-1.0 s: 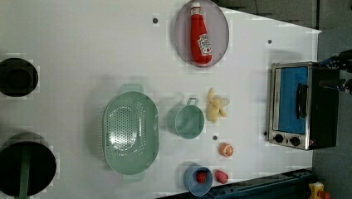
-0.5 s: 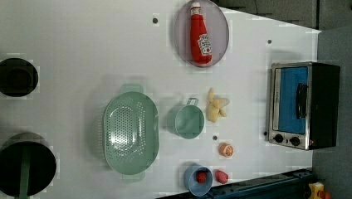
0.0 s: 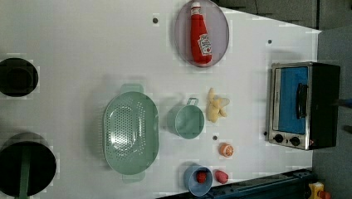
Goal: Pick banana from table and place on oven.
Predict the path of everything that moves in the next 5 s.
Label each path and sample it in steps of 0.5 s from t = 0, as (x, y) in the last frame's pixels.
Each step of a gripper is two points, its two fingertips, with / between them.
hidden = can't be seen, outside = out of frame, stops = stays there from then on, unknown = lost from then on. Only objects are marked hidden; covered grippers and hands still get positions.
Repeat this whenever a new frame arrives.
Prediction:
peeled toy banana: (216, 107) (216, 107) (216, 107) (216, 108) (216, 110) (220, 109) (267, 99) (337, 108) (340, 109) (343, 109) (343, 112)
black two-finger gripper: (332, 103)/(345, 129) (248, 102)/(263, 121) (226, 102)/(241, 118) (217, 107)/(229, 117) (208, 112)/(217, 117) (212, 111)/(221, 116) (259, 101)/(269, 109) (330, 111)/(342, 120) (334, 111)/(346, 120) (338, 111)/(349, 116) (339, 113)/(350, 116)

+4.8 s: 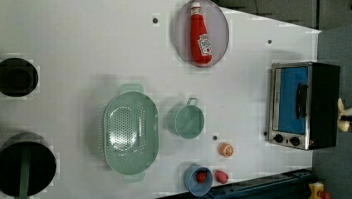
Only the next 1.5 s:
peeled toy banana: (345, 114) (341, 109) (333, 114) (331, 117)
black two-finger gripper: (339, 117)/(350, 118) (339, 108)/(350, 113) (346, 103)/(350, 121) outside

